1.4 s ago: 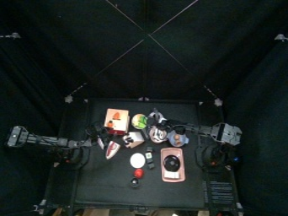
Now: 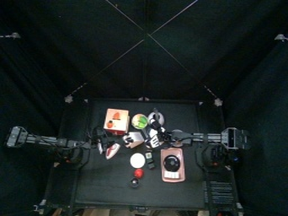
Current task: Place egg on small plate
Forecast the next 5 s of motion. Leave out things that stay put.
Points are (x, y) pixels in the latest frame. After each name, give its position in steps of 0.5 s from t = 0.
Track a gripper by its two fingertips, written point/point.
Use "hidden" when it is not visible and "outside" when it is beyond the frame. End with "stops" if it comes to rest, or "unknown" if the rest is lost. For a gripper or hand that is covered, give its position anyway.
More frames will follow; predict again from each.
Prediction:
white slotted spatula: (157, 140) (157, 142) (157, 144) (157, 144) (155, 147) (148, 154) (143, 160) (141, 161) stops
robot's right gripper: (144, 145)/(149, 141) (145, 146)/(151, 143) (146, 146)/(152, 143) (147, 145)/(154, 142) (146, 147)/(153, 144) (138, 155)/(145, 152) (135, 159)/(142, 158) stops

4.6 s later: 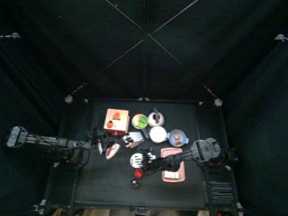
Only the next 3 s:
robot's right gripper: (134, 159)/(141, 158) (134, 159)/(141, 158) (133, 159)/(141, 158) (132, 160)/(141, 159) (131, 165)/(139, 164) (132, 165)/(140, 164) (133, 165)/(142, 163)

